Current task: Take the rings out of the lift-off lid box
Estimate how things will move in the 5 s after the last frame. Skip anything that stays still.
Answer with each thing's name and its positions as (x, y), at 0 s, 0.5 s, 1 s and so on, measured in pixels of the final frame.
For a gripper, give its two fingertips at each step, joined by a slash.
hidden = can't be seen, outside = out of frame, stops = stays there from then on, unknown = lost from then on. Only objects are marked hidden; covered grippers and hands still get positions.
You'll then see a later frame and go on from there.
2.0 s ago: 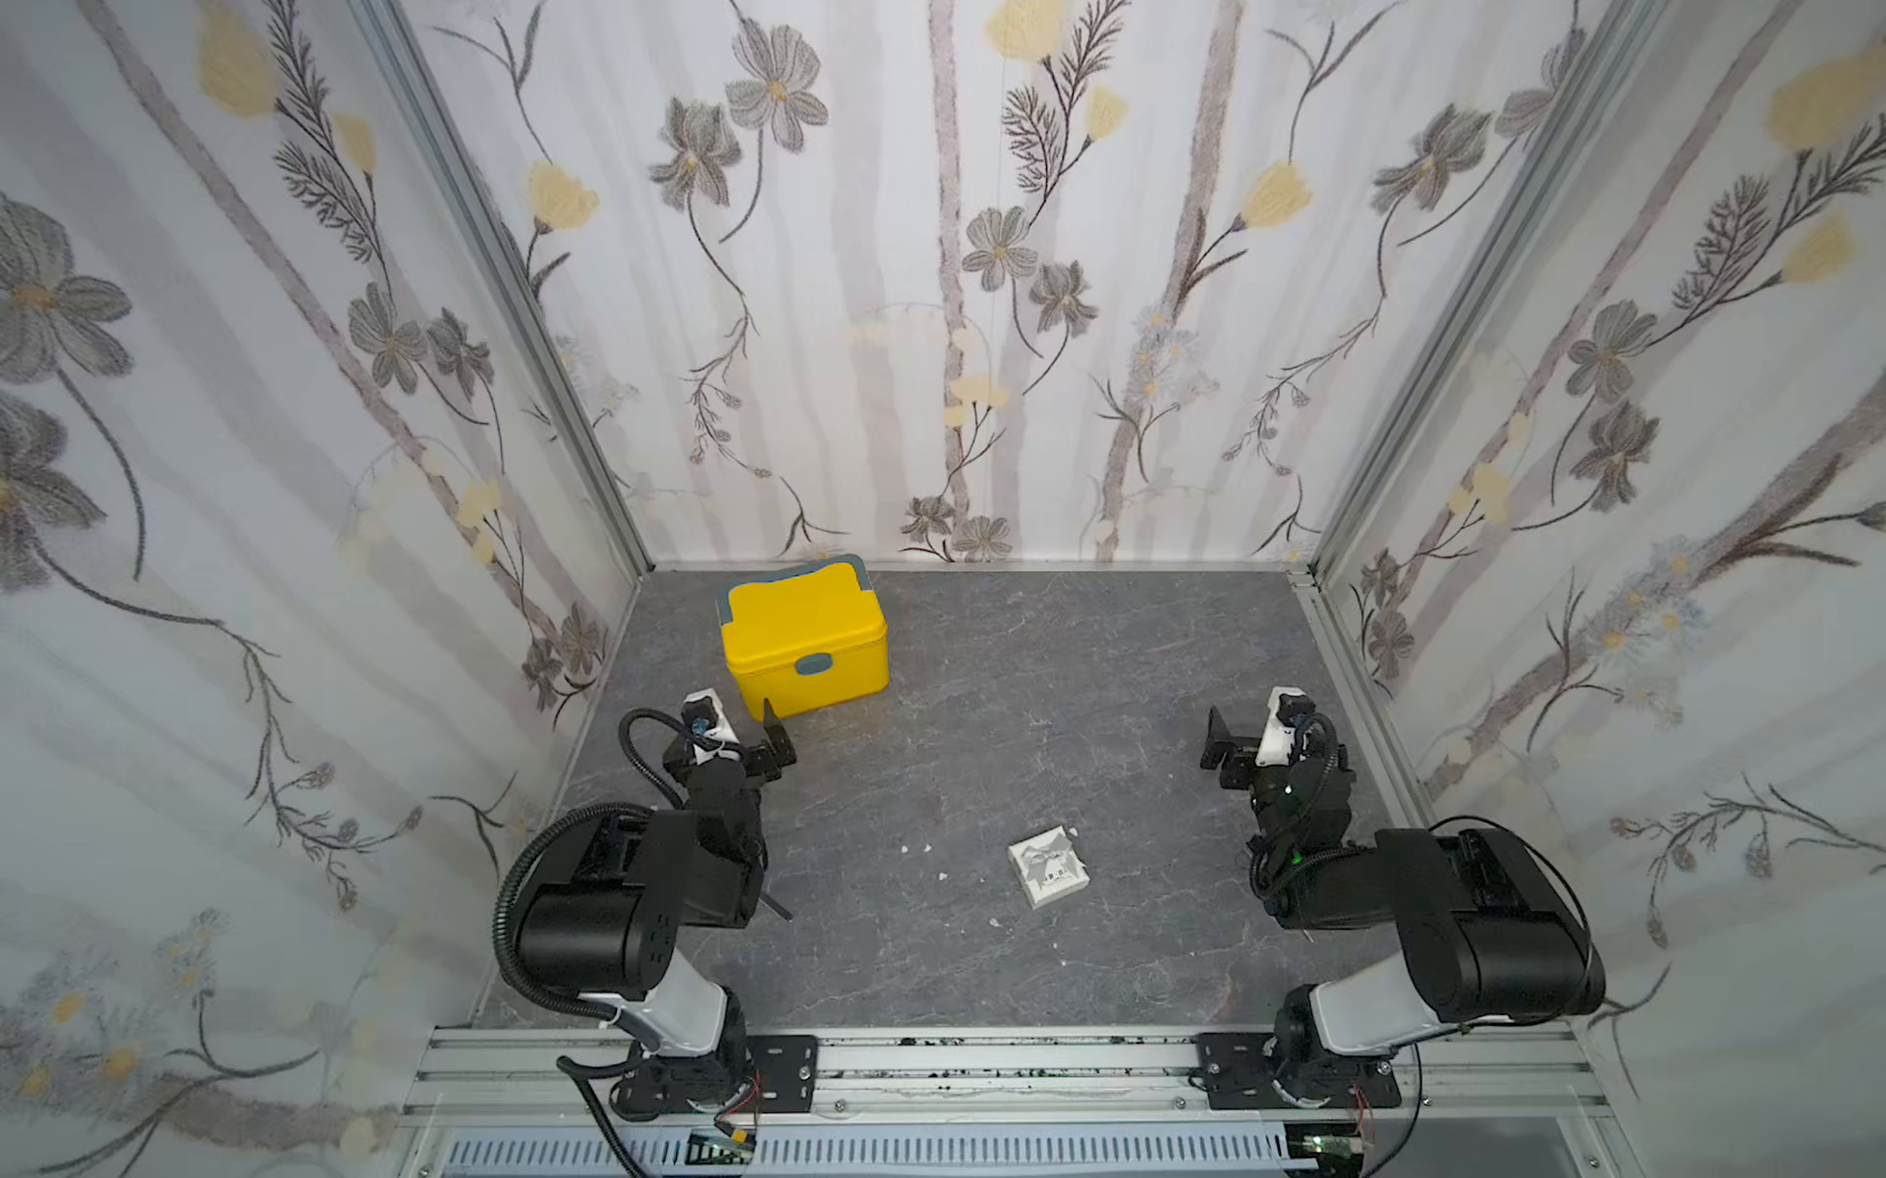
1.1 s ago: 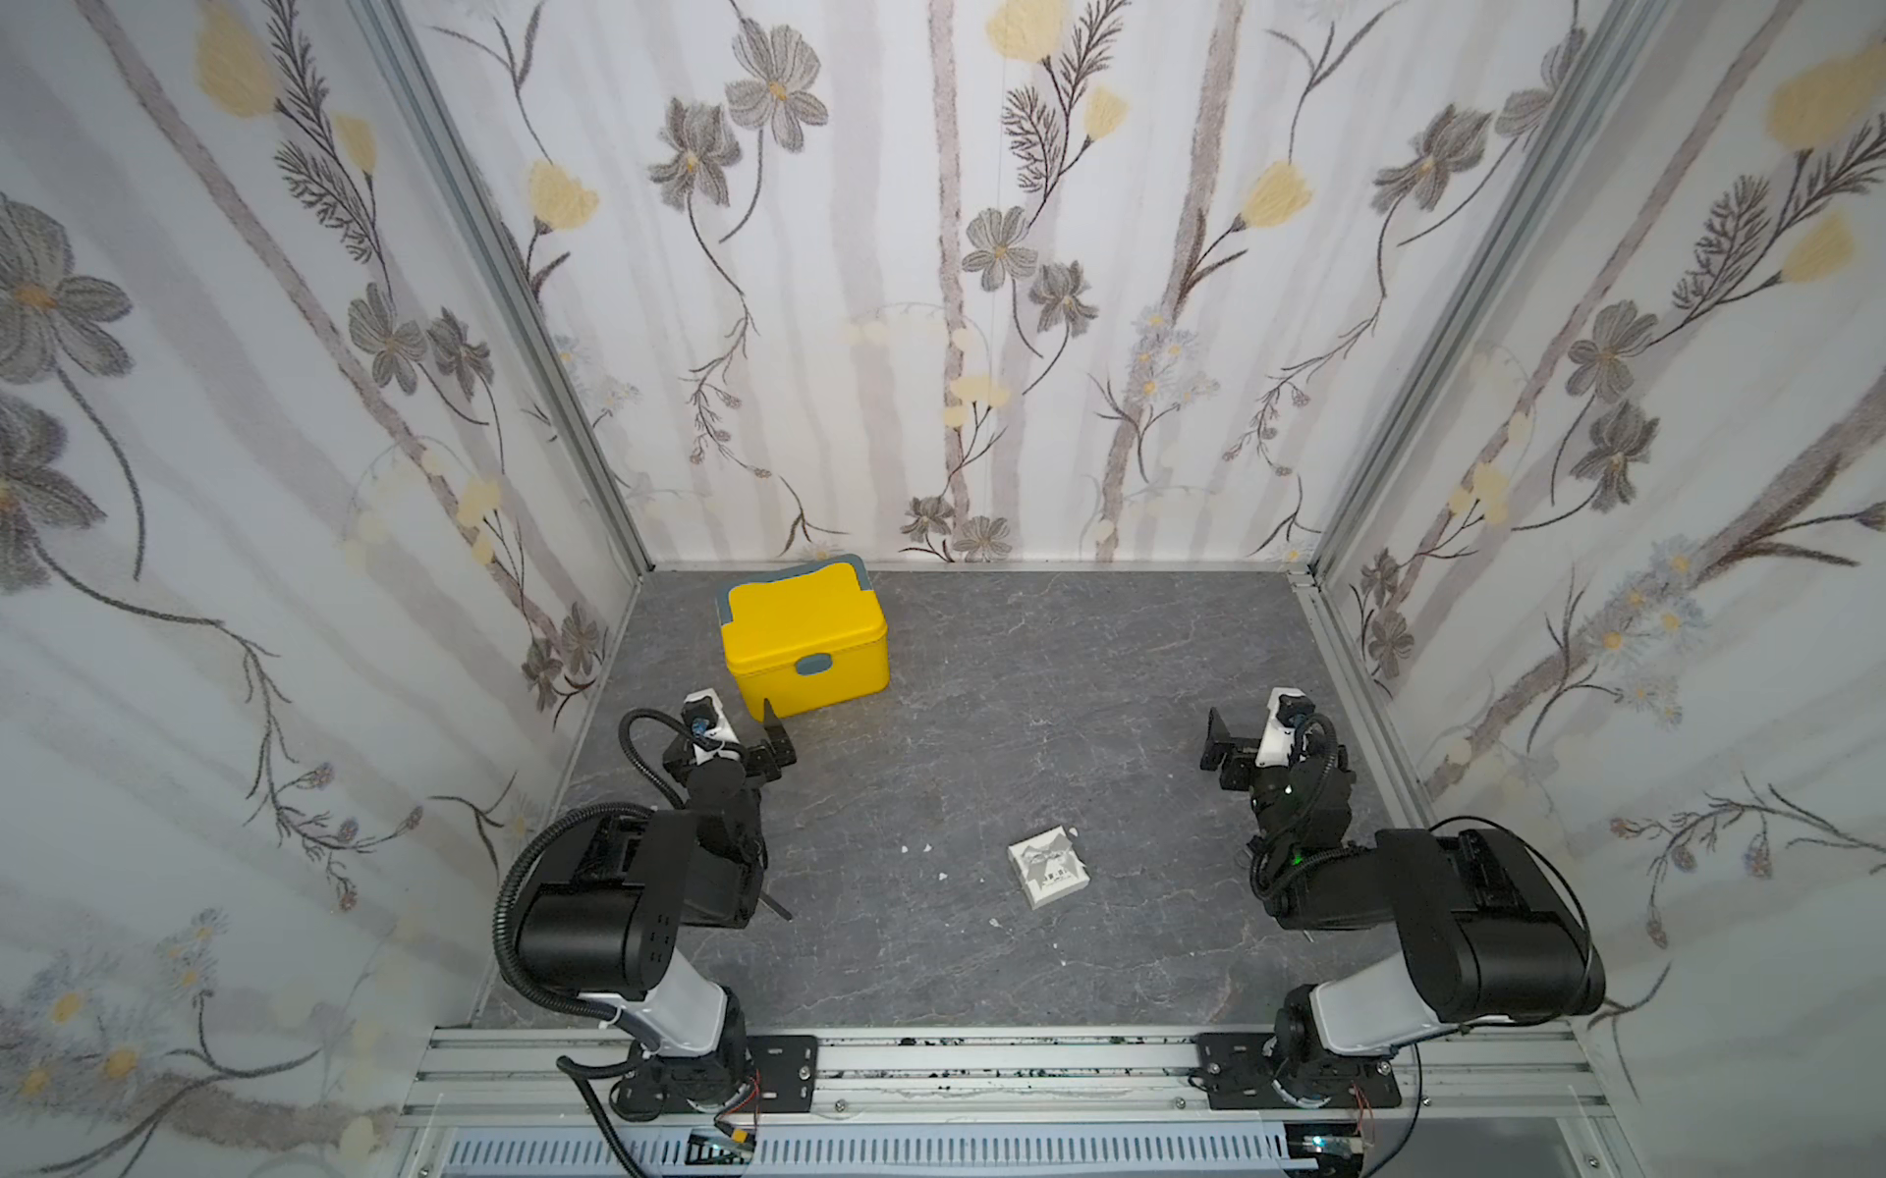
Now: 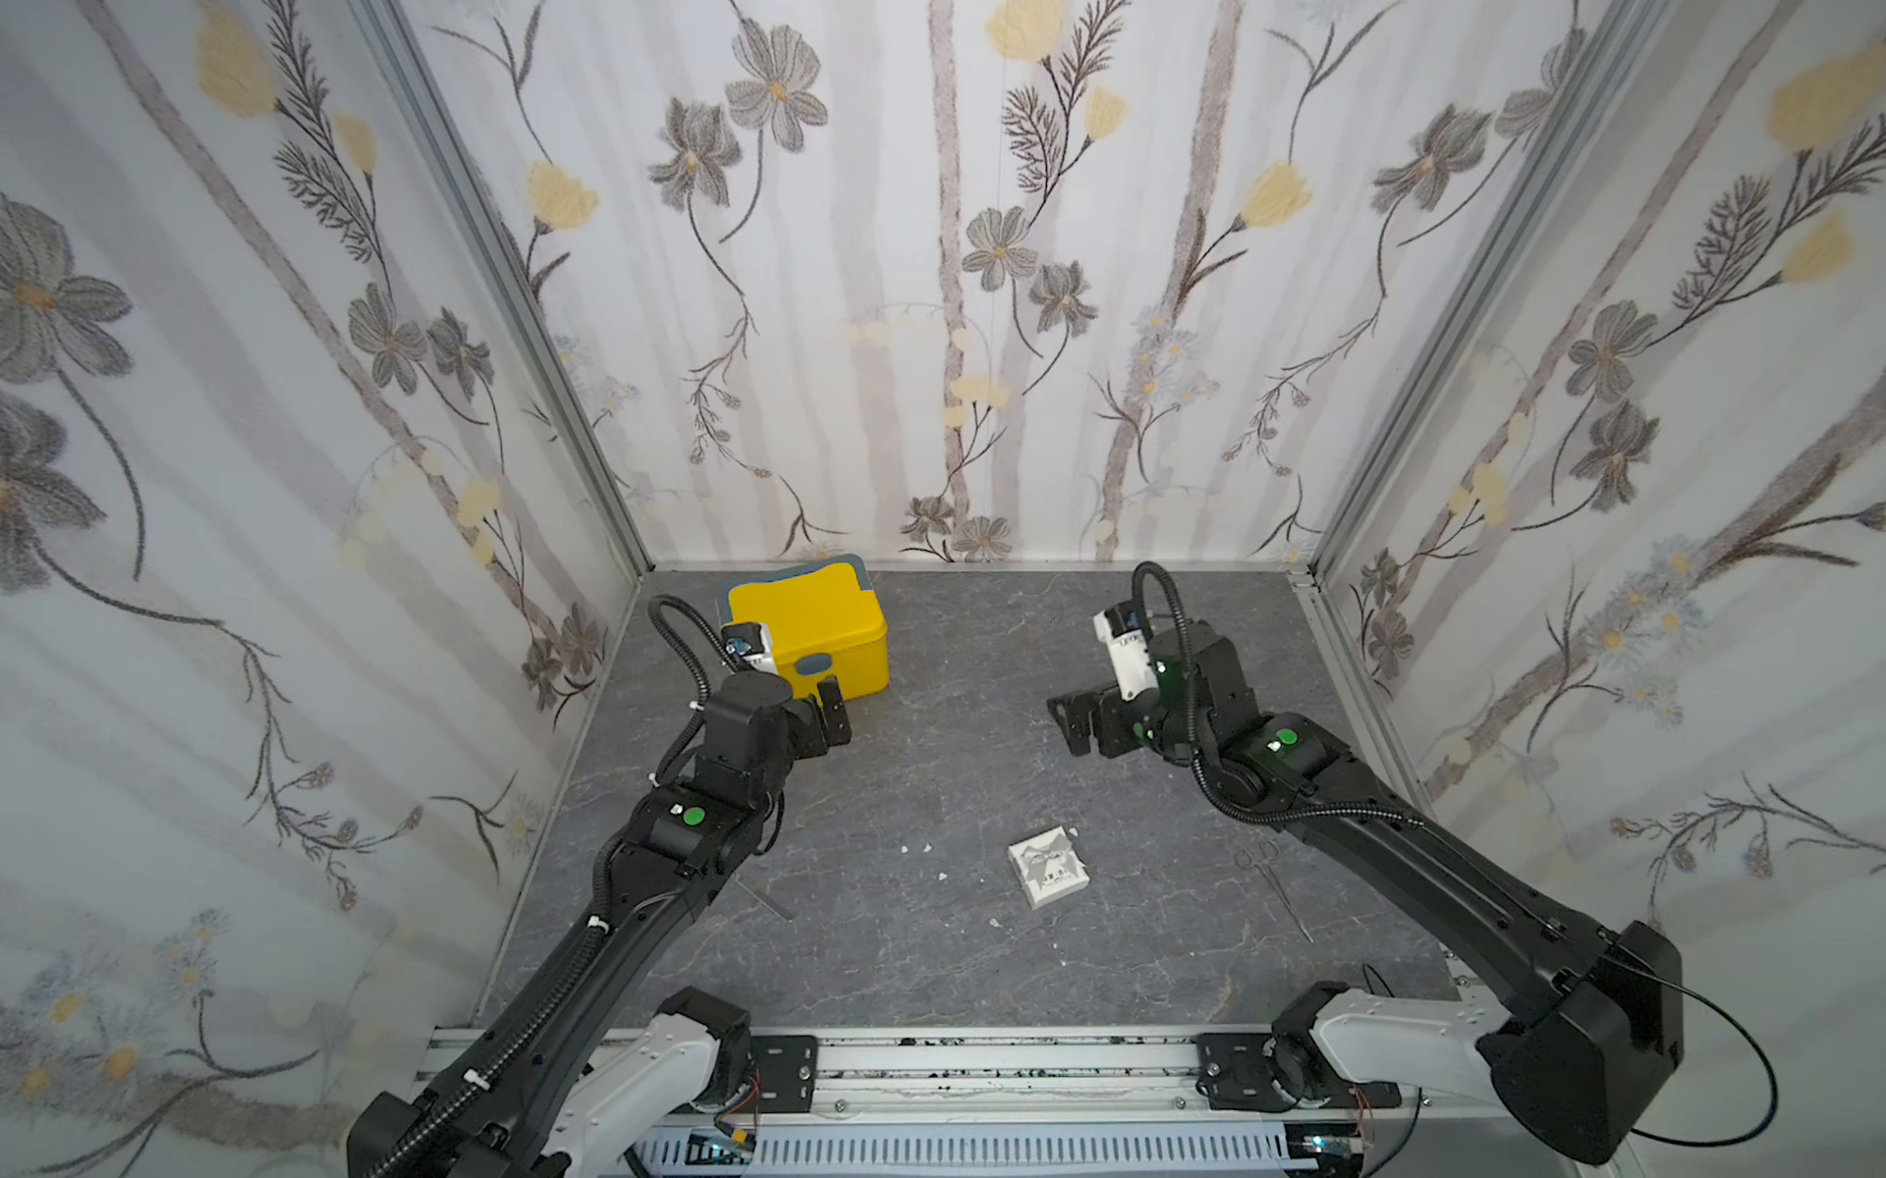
white box lid with bow: (1049, 863) (1049, 863) (1049, 863) (1049, 863) (1049, 863) (1049, 863) (1049, 863) (1040, 819) (1055, 769) stops
white box base with black insert: (1046, 872) (1046, 872) (1046, 872) (1046, 872) (1046, 872) (1046, 872) (1046, 872) (1034, 825) (1046, 772) (1036, 763) (1029, 768)
robot's left gripper: (753, 696)/(835, 683) (785, 746)/(863, 737) (791, 758)/(869, 754) (793, 761)/(870, 757) (794, 761)/(871, 757) (795, 763)/(871, 759) (794, 762)/(871, 758) (813, 739)/(887, 741) (911, 758)/(968, 819) (948, 768)/(993, 845) (970, 757)/(1015, 834)
robot's right gripper: (1052, 703)/(1120, 680) (1046, 833)/(1109, 800) (1012, 875)/(1071, 834) (1009, 875)/(1072, 841) (1009, 890)/(1072, 857) (1019, 884)/(1075, 857) (1026, 881)/(1070, 860) (1018, 834)/(1063, 816) (1029, 778)/(1057, 772) (1027, 770)/(1046, 767) (1021, 776)/(1039, 775)

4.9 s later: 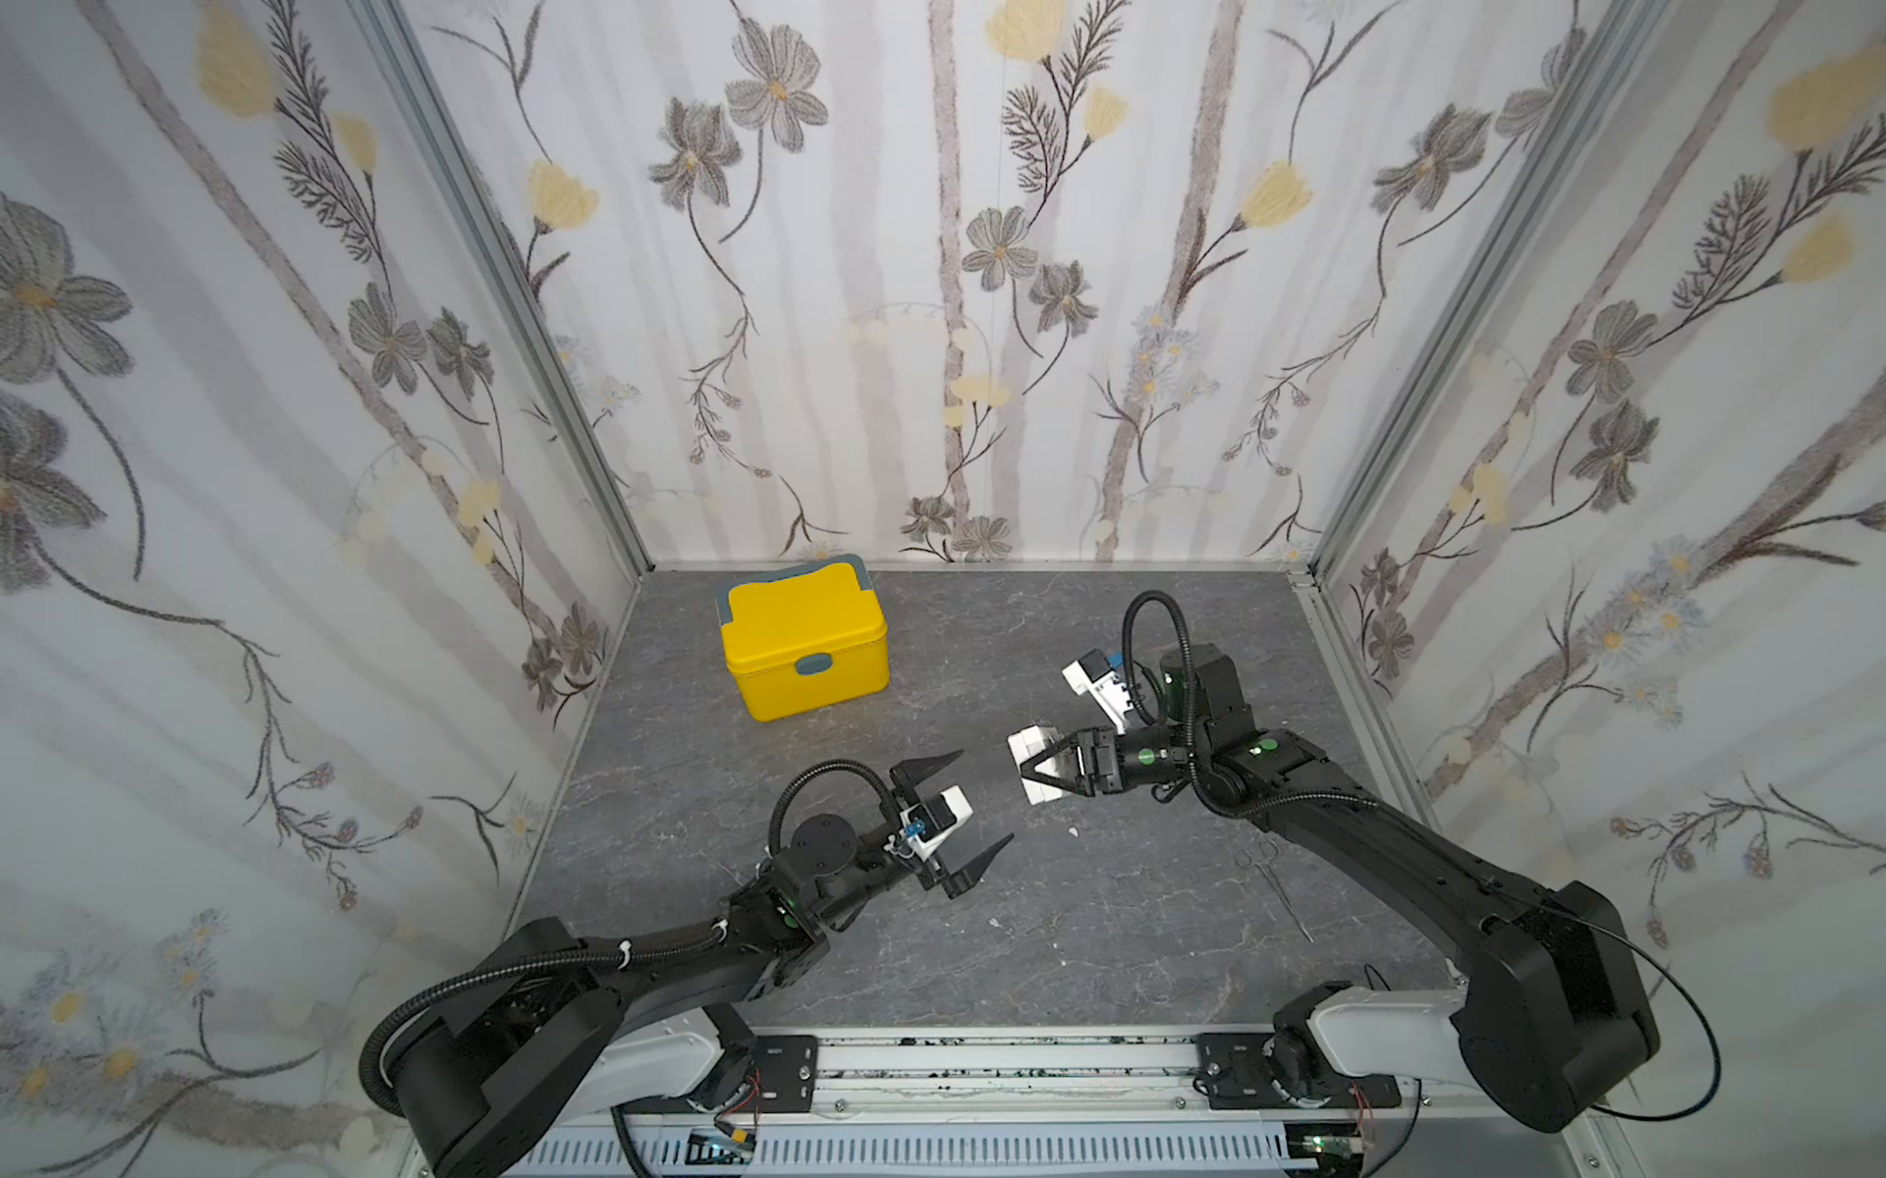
white box lid with bow: (1043, 763) (1031, 775) (1025, 783) (1025, 783) (1027, 782) (1028, 781) (1036, 776) (1062, 766) (1108, 783) (1129, 796) (1132, 795)
robot's left gripper: (962, 757)/(1008, 833) (987, 757)/(1028, 836) (994, 753)/(1031, 824) (1000, 761)/(1029, 818) (1001, 766)/(1027, 817) (996, 770)/(1022, 818) stops
robot's right gripper: (1023, 772)/(1040, 770) (1013, 786)/(1032, 784) (1008, 796)/(1028, 793) (1007, 795)/(1029, 793) (1007, 796)/(1030, 793) (1011, 788)/(1035, 785) (1020, 781)/(1040, 779) (1047, 763)/(1071, 763) (1095, 779)/(1140, 780) (1100, 772)/(1166, 772) (1027, 746)/(1073, 738)

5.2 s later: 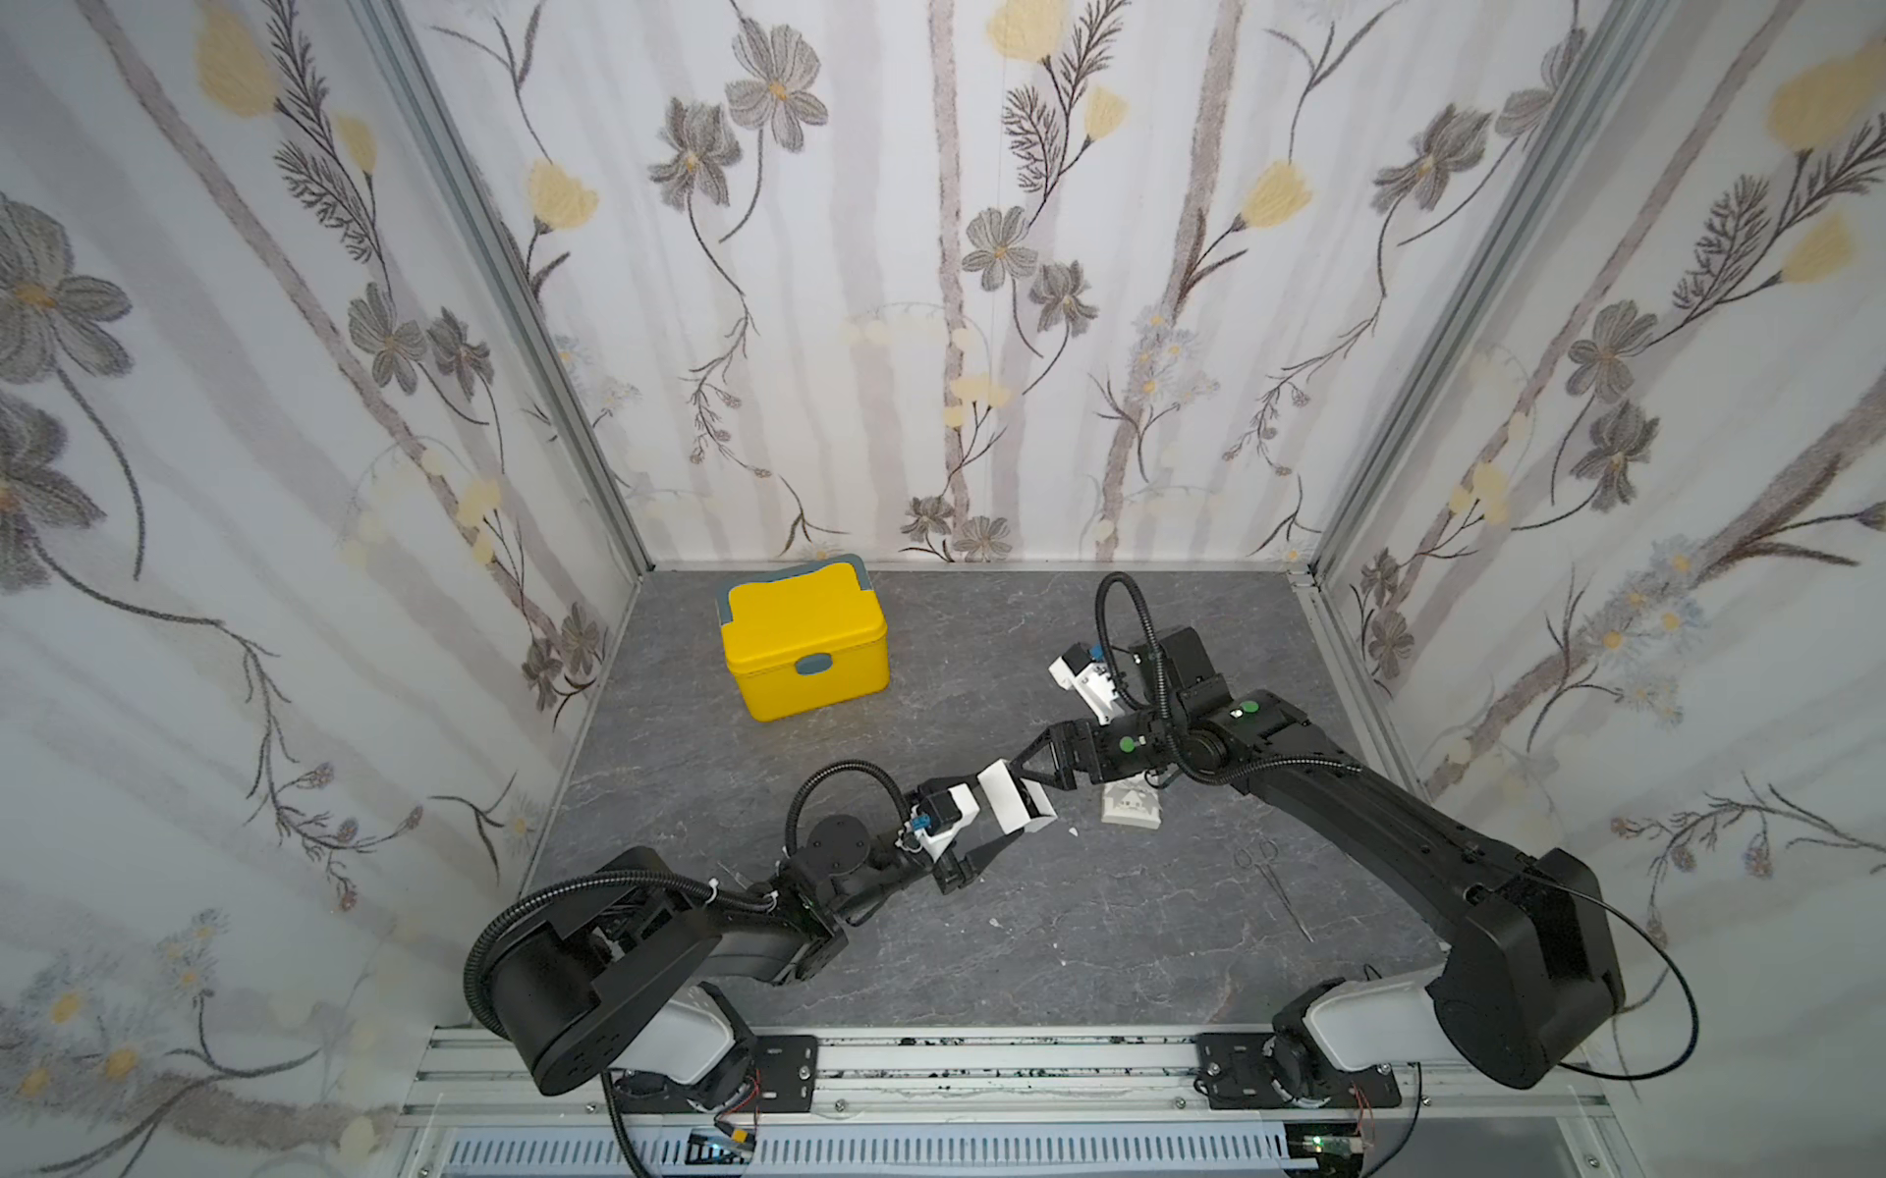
robot's left gripper: (991, 778)/(1018, 826) (992, 777)/(1018, 825) (993, 778)/(1019, 826) (993, 776)/(1020, 824) (991, 772)/(1023, 830) (955, 752)/(1007, 824) (813, 722)/(894, 729) (822, 738)/(900, 742) (836, 744)/(911, 750) stops
robot's right gripper: (1014, 768)/(1057, 761) (1032, 766)/(1067, 765) (1042, 781)/(1057, 782) (1037, 788)/(1045, 788) (1039, 786)/(1041, 786) (1062, 766)/(1063, 766) (1072, 781)/(1074, 781) (1061, 790)/(1063, 790) (1053, 795)/(1055, 795) (1051, 802)/(1053, 802) (1029, 798)/(1065, 800)

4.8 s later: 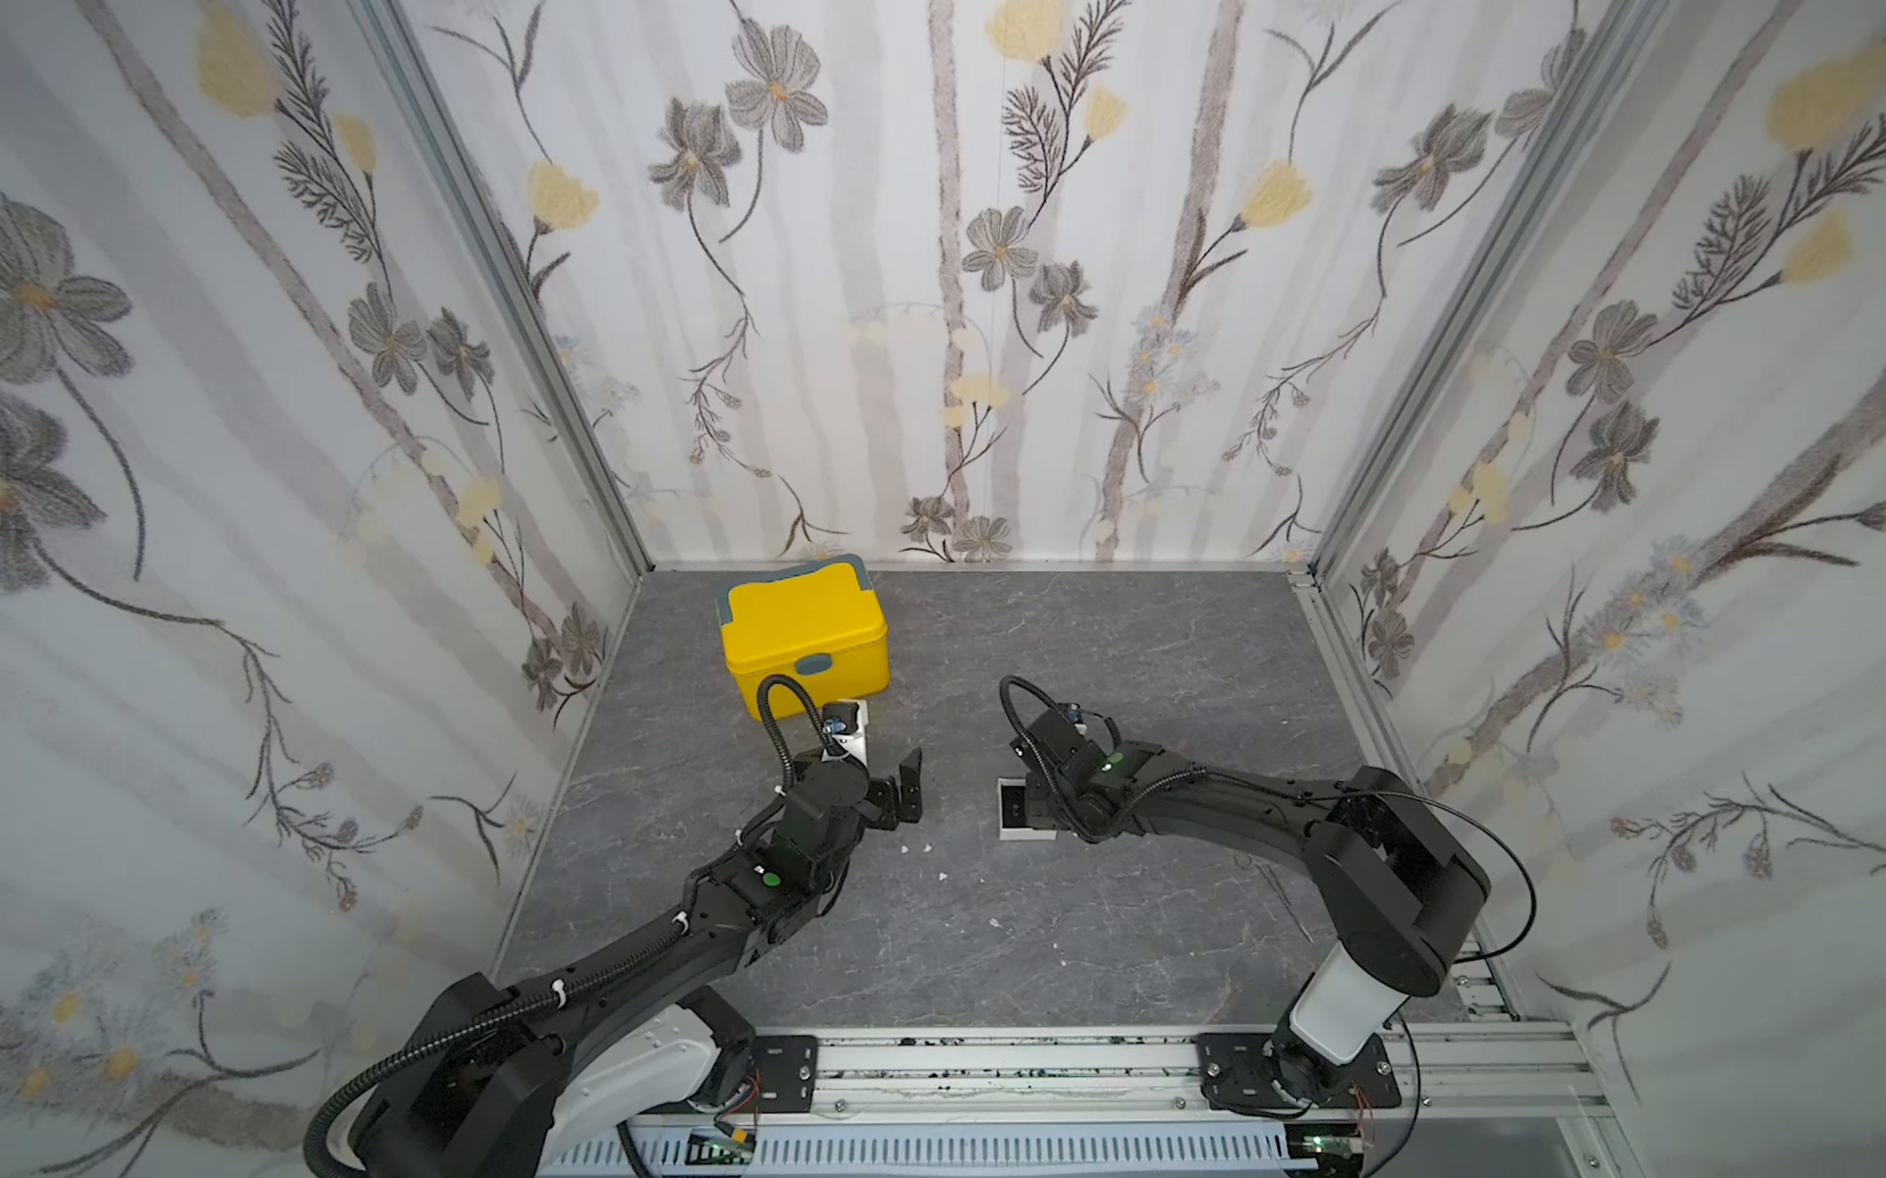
robot's left gripper: (842, 747)/(917, 754) (856, 748)/(929, 758) (909, 763)/(976, 782) (929, 777)/(993, 799) (934, 785)/(997, 808) stops
robot's right gripper: (1045, 802)/(1057, 803) (1012, 769)/(1073, 768) (1022, 789)/(1050, 786) (1028, 805)/(1048, 802) stops

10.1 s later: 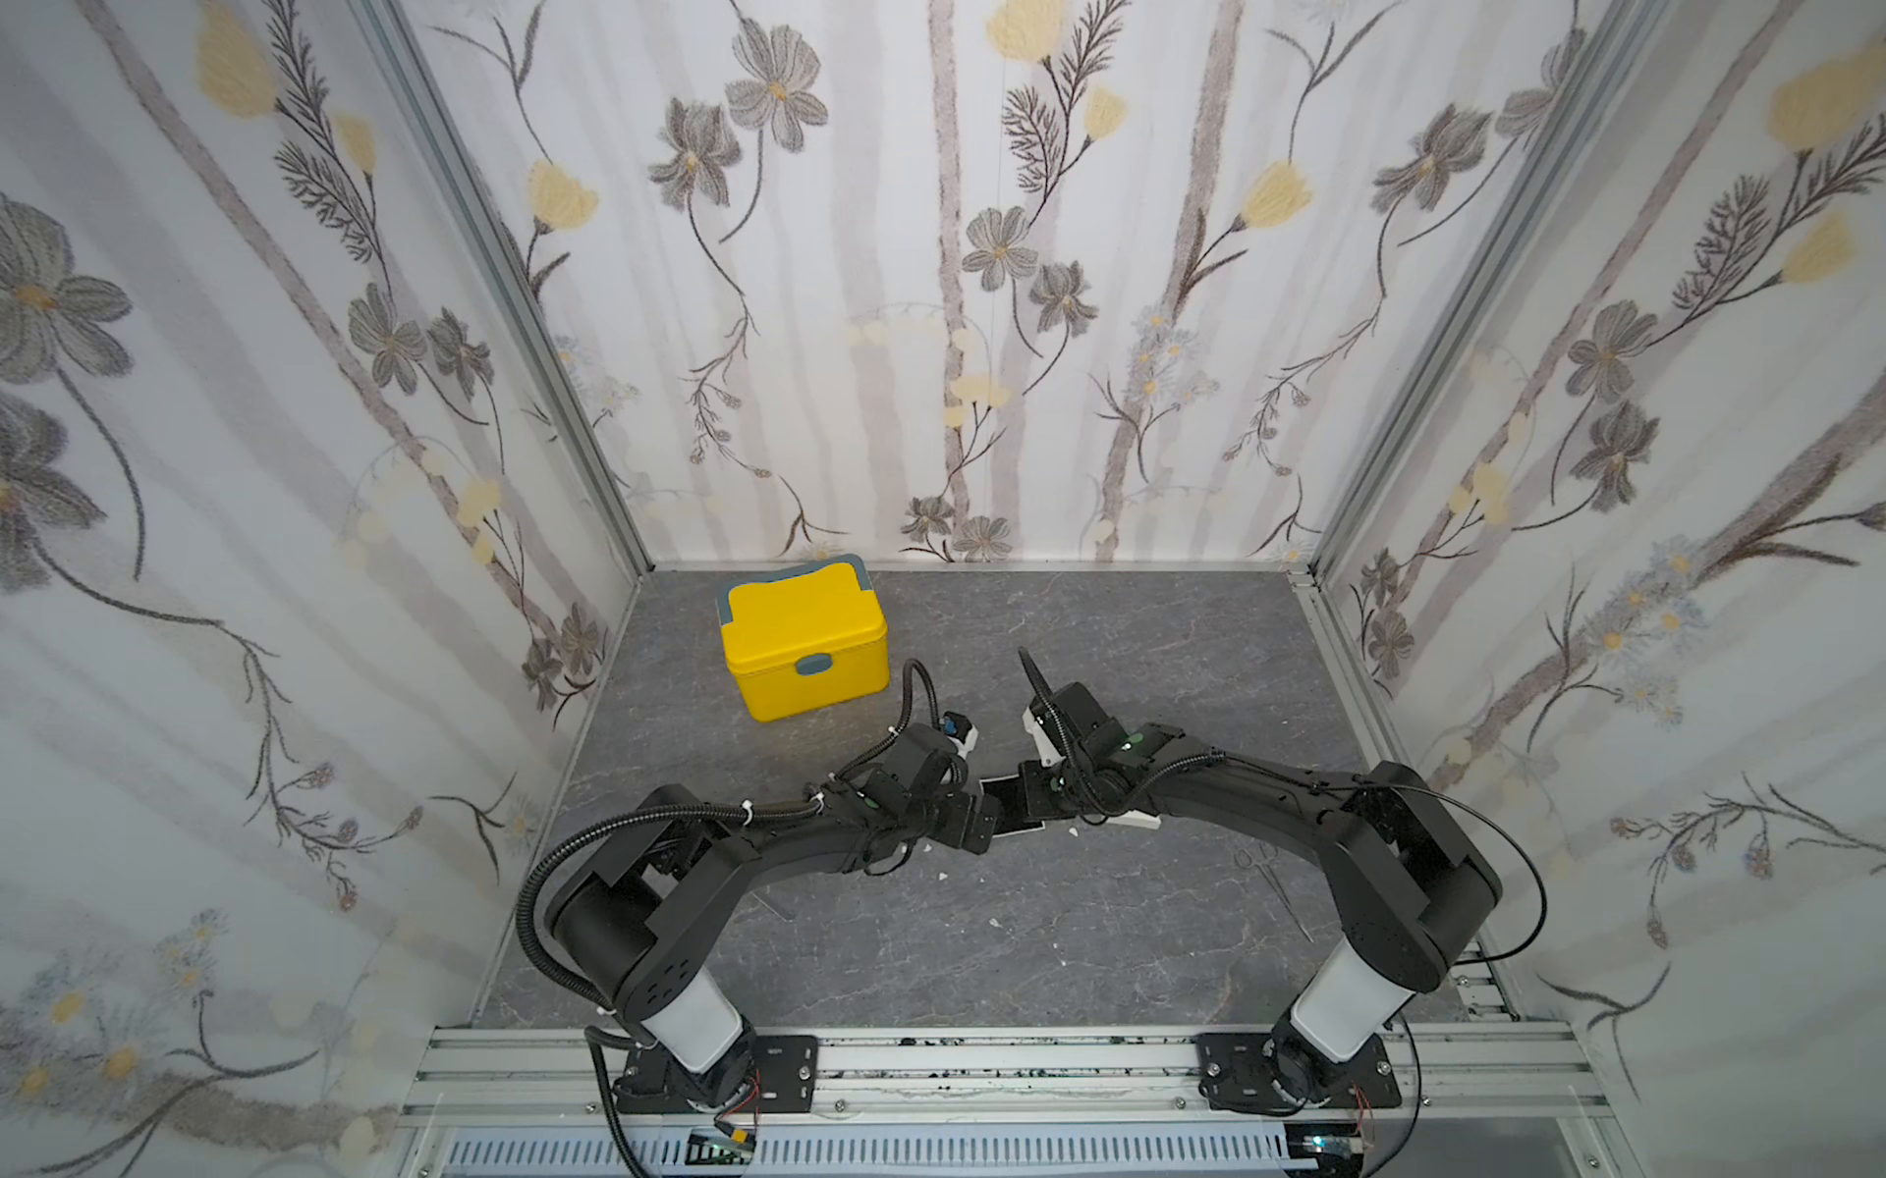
small silver ring: hidden hidden hidden hidden hidden hidden hidden (1036, 793) (1060, 769) (1044, 746) (1049, 736)
robot's right gripper: (1020, 801)/(1023, 801) (1020, 805)/(1023, 805) (1019, 809)/(1022, 808) (1020, 805)/(1022, 805) (1021, 795)/(1024, 795) (1025, 794)/(1028, 794) (1026, 791)/(1029, 791) (1044, 784)/(1046, 784) (1064, 757)/(1066, 758) (1047, 740)/(1049, 741) (1048, 726)/(1058, 729)

